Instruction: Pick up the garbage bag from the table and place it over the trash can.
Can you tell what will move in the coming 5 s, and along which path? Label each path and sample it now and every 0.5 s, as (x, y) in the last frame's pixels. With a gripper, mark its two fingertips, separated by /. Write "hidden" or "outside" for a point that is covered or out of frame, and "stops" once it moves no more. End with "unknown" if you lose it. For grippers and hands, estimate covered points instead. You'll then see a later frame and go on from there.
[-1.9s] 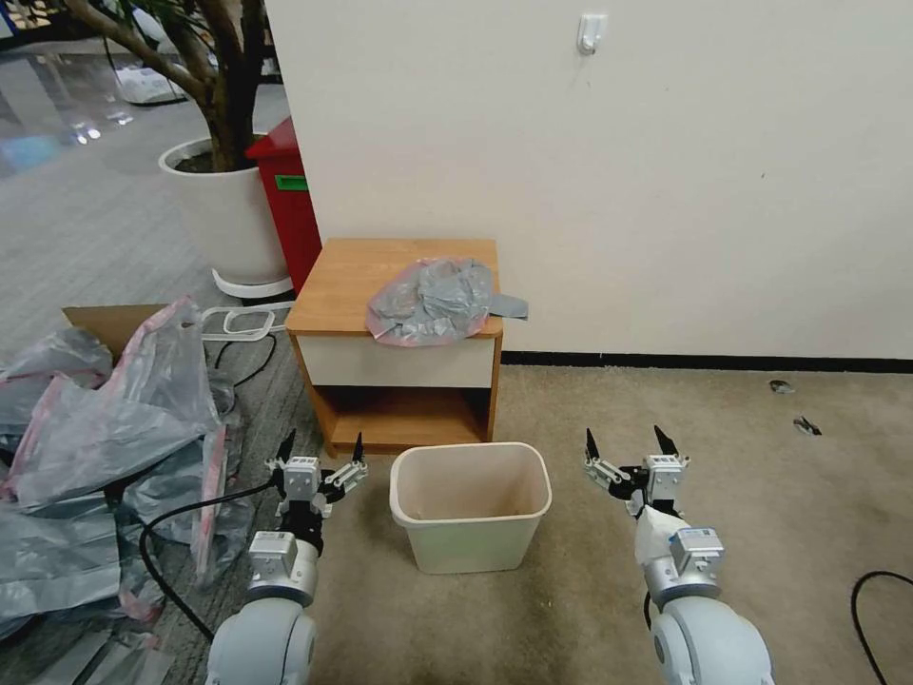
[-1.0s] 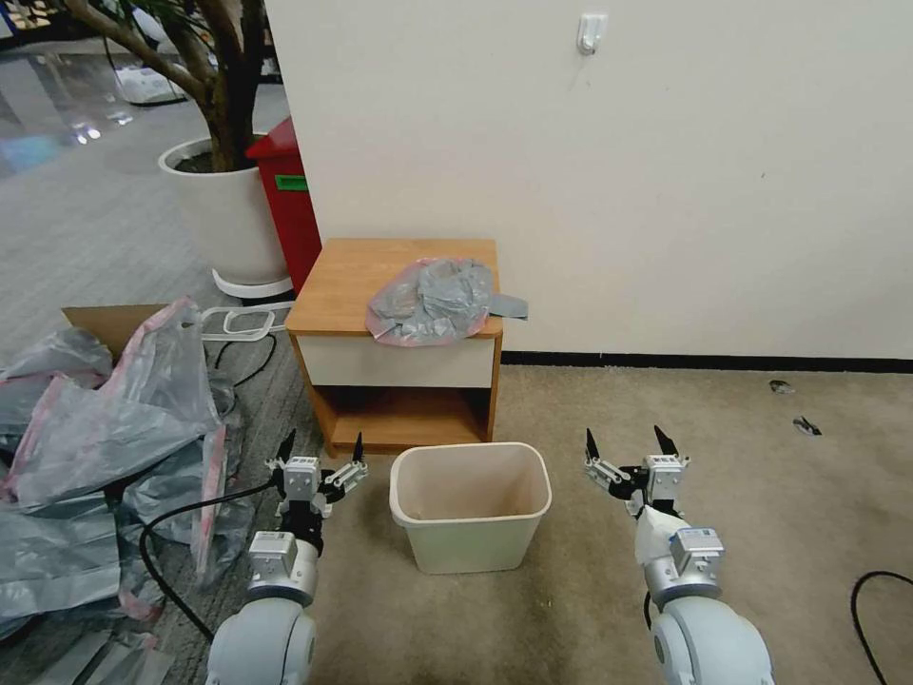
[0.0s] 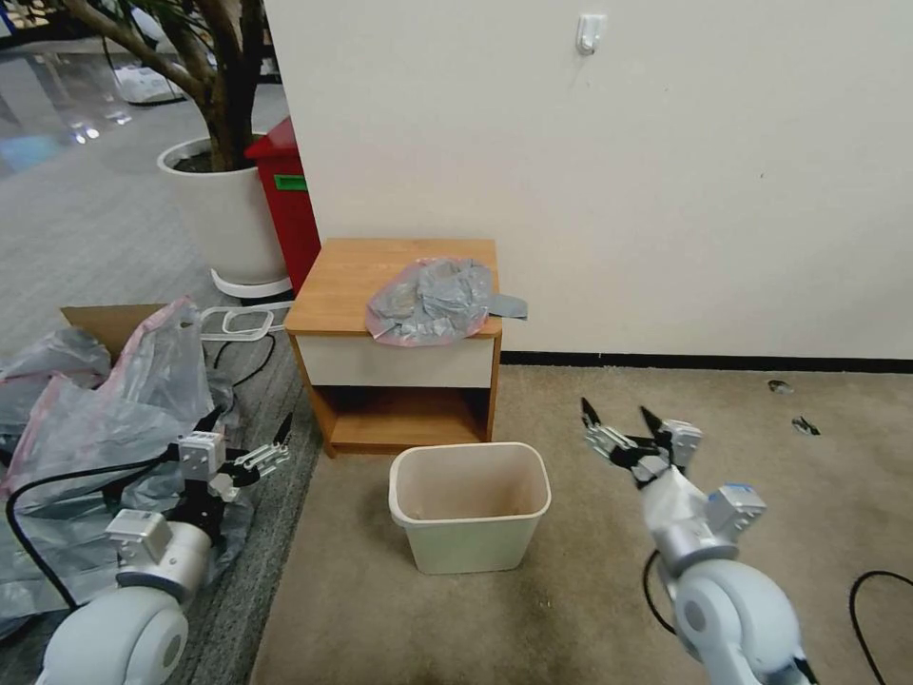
gray garbage bag with pink trim: (435, 303) (435, 303) (437, 301) (436, 301) (433, 302) (427, 320) (414, 390) (401, 461) (403, 477) (404, 484) (404, 485)
robot's left gripper: (222, 407)/(291, 413) (214, 414)/(286, 420) (206, 438)/(278, 440) (200, 443)/(271, 443) (201, 446)/(273, 446) (202, 447)/(273, 446) (205, 448)/(275, 446) (198, 452)/(269, 448) (197, 451)/(268, 448) (203, 449)/(273, 446) (257, 428)/(322, 444)
robot's right gripper: (640, 409)/(584, 400) (561, 367)/(535, 339) (528, 332)/(510, 301) (516, 310)/(504, 287) (509, 298)/(507, 293) (504, 293)/(504, 293) (460, 335)/(460, 335) (465, 437)/(465, 437) (478, 449)/(477, 449) (484, 458)/(480, 457) (515, 457)/(482, 452)

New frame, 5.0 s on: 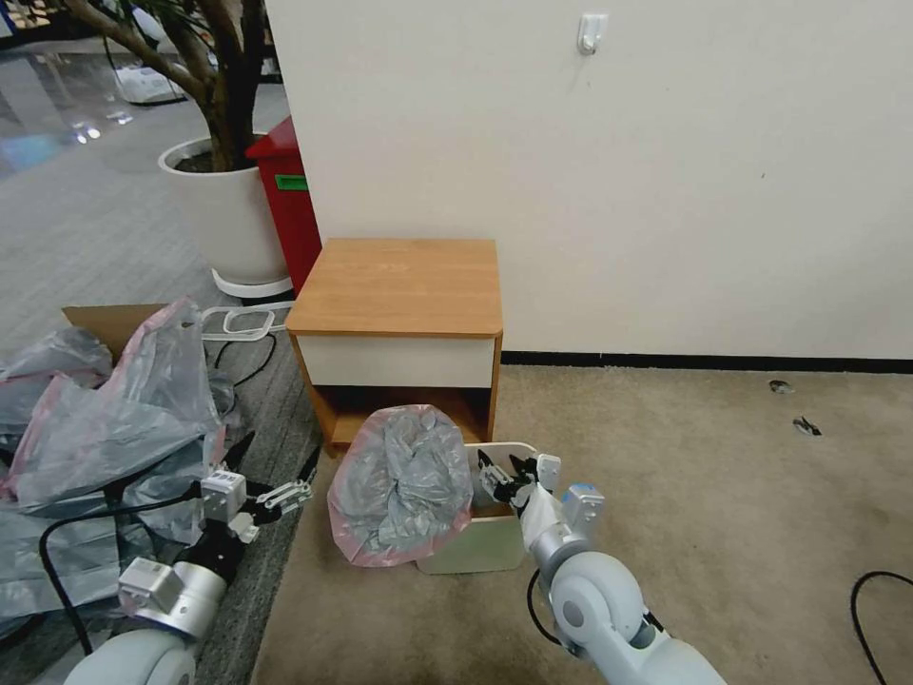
gray garbage bag with pink trim: (404, 485) (402, 484) (402, 484) (402, 484) (403, 484) (404, 485) (405, 485) (411, 484) (420, 484) stops
robot's left gripper: (257, 428)/(322, 444) (299, 396)/(364, 415) (319, 468)/(378, 476) (335, 449)/(390, 457) (349, 450)/(402, 457) (341, 457)/(393, 466) (337, 463)/(389, 473) (349, 457)/(400, 469) (360, 465)/(411, 475) (352, 459)/(408, 472) (357, 455)/(404, 464)
robot's right gripper: (515, 457)/(482, 452) (554, 429)/(504, 417) (582, 431)/(533, 413) (591, 435)/(541, 416) (595, 436)/(546, 416) (602, 439)/(552, 419) (605, 441)/(555, 421) (604, 440)/(555, 420) (609, 439)/(559, 419) (593, 442)/(544, 424) (604, 444)/(553, 425)

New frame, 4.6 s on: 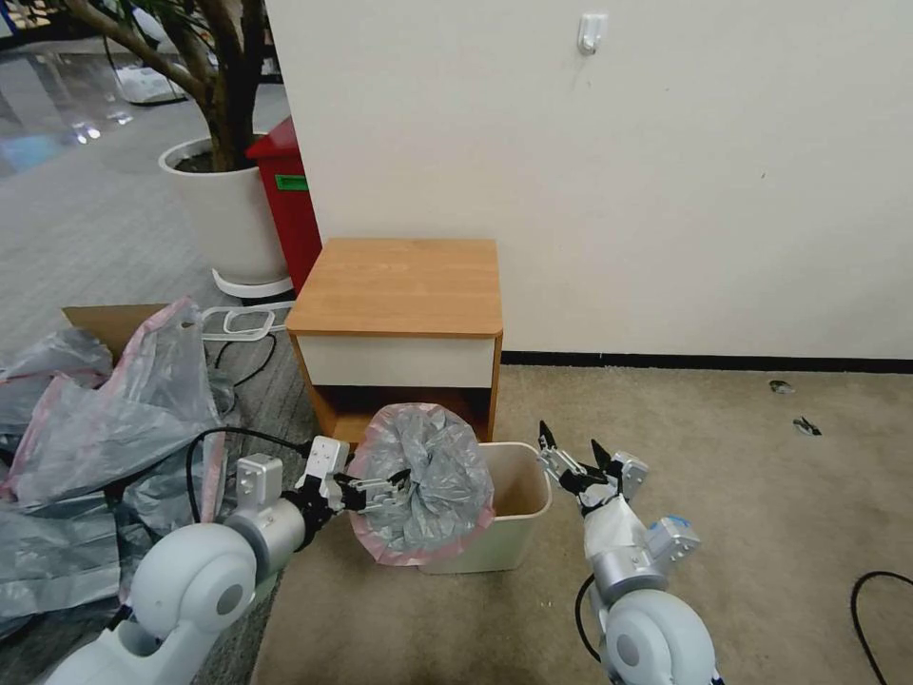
beige plastic trash can: (469, 505) (469, 505) (468, 505) (464, 507) (465, 517) (458, 512) (449, 503) (440, 494) stops
robot's left gripper: (355, 456)/(410, 469) (359, 456)/(405, 465) (368, 470)/(411, 478) (390, 480)/(414, 484) (404, 484)/(408, 484) (379, 441)/(382, 441) (367, 431)/(370, 432) (370, 437)/(373, 438) (375, 442)/(378, 442) (378, 437)/(381, 438) (375, 429)/(379, 430)
robot's right gripper: (593, 443)/(544, 424) (607, 447)/(556, 428) (612, 451)/(560, 431) (613, 451)/(561, 432) (607, 448)/(555, 429) (533, 427)/(478, 420) (485, 449)/(431, 452) (463, 443)/(433, 444) (453, 436)/(452, 436) (467, 421)/(467, 421) (512, 416)/(511, 416)

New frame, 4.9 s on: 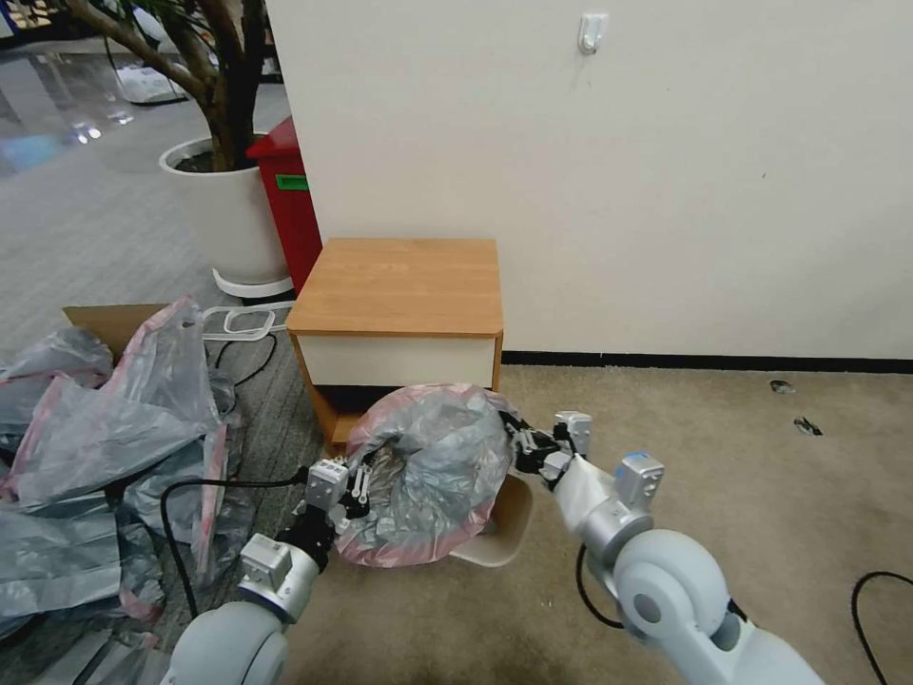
gray garbage bag with pink trim: (425, 472) (434, 465) (443, 458) (432, 440) (427, 435) (431, 438) (440, 445) (443, 448) (439, 448) (431, 438) (425, 426)
beige plastic trash can: (444, 498) (445, 485) (447, 472) (433, 448) (429, 442) (432, 445) (437, 450) (440, 454) (438, 452) (429, 441) (419, 430)
robot's left gripper: (378, 432)/(381, 433) (374, 416)/(377, 417) (366, 410)/(369, 410) (359, 415)/(362, 415) (354, 425)/(356, 424) (360, 422)/(363, 421) (364, 422)/(366, 421) (367, 429)/(370, 429) (365, 427)/(368, 426) (356, 420)/(359, 420) (341, 413)/(343, 412)
robot's right gripper: (503, 413)/(503, 413) (543, 421)/(543, 421) (557, 435)/(556, 435) (584, 442)/(563, 444) (574, 423)/(528, 417) (501, 465)/(449, 464) (504, 468)/(451, 465) (475, 448)/(430, 441) (463, 437)/(442, 435) (453, 441)/(452, 441) (460, 451)/(460, 451)

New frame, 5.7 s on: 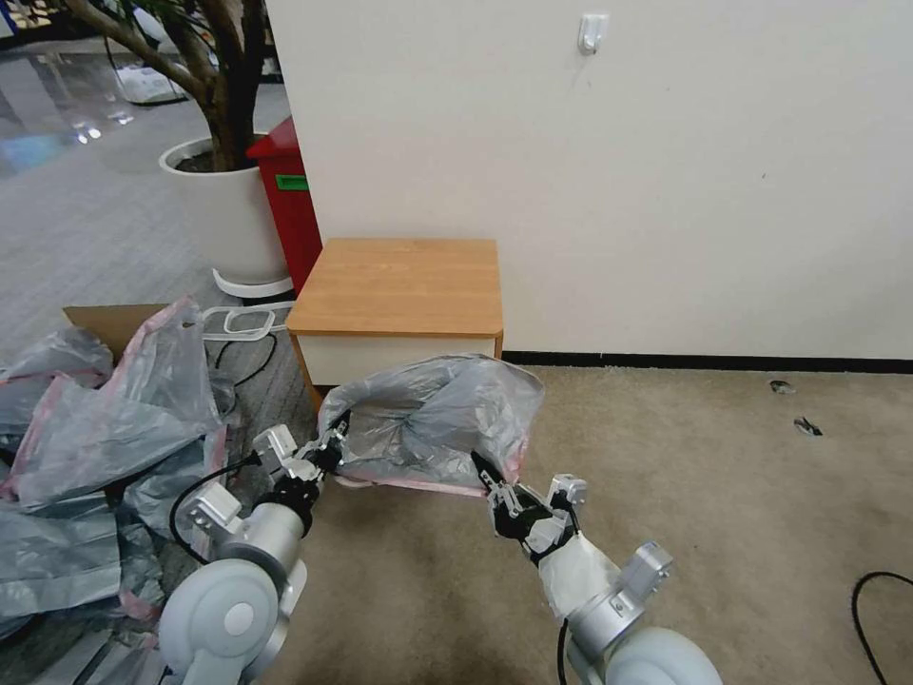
gray garbage bag with pink trim: (432, 425) (422, 422) (435, 418) (436, 415) (431, 418) (432, 426) (434, 430) (437, 433) (439, 435) (451, 432) (465, 435)
beige plastic trash can: (421, 428) (415, 425) (425, 421) (429, 420) (426, 422) (428, 428) (430, 431) (432, 433) (435, 435) (447, 434) (461, 437)
robot's left gripper: (344, 413)/(348, 410) (342, 416)/(344, 415) (352, 416)/(354, 414) (363, 419)/(365, 418) (345, 415)/(347, 414) (355, 422)/(357, 421) (356, 424)/(358, 422) (360, 425)/(362, 424) (361, 426)/(363, 425) (373, 432)/(375, 431) (387, 428)/(389, 426)
robot's right gripper: (476, 457)/(476, 457) (465, 457)/(465, 457) (487, 461)/(487, 461) (504, 456)/(503, 456) (528, 450)/(491, 474) (592, 368)/(567, 350) (554, 386)/(522, 378) (540, 389)/(511, 383) (525, 386)/(514, 384) (531, 371)/(531, 371) (545, 379)/(545, 379)

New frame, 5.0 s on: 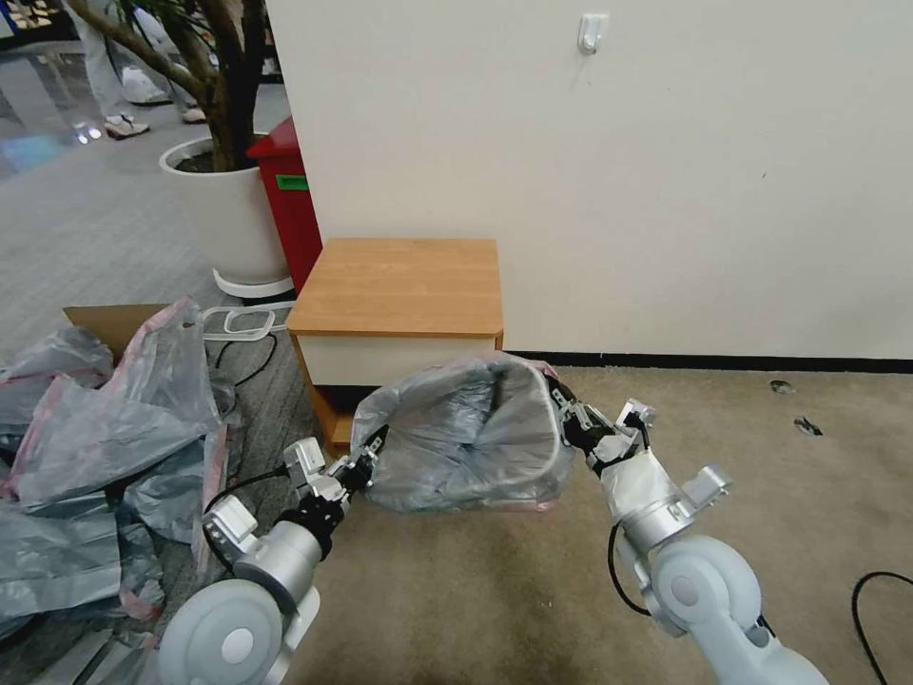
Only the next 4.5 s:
gray garbage bag with pink trim: (465, 435) (481, 444) (486, 455) (490, 457) (487, 457) (484, 457) (484, 475) (462, 445) (455, 432) (445, 444)
beige plastic trash can: (461, 437) (479, 444) (486, 455) (490, 457) (487, 458) (482, 459) (482, 475) (462, 445) (452, 434) (442, 445)
robot's left gripper: (387, 428)/(389, 426) (406, 431)/(408, 430) (415, 427)/(419, 424) (417, 422)/(421, 419) (410, 421)/(414, 418) (397, 425)/(401, 423) (397, 417)/(400, 414) (382, 402)/(385, 400) (380, 412)/(383, 410) (366, 430)/(368, 428)
robot's right gripper: (545, 379)/(545, 379) (552, 383)/(552, 383) (553, 397)/(552, 397) (556, 395)/(556, 395) (566, 384)/(549, 387) (598, 377)/(549, 387) (597, 411)/(544, 421) (603, 429)/(551, 436) (614, 418)/(559, 422) (631, 403)/(572, 406)

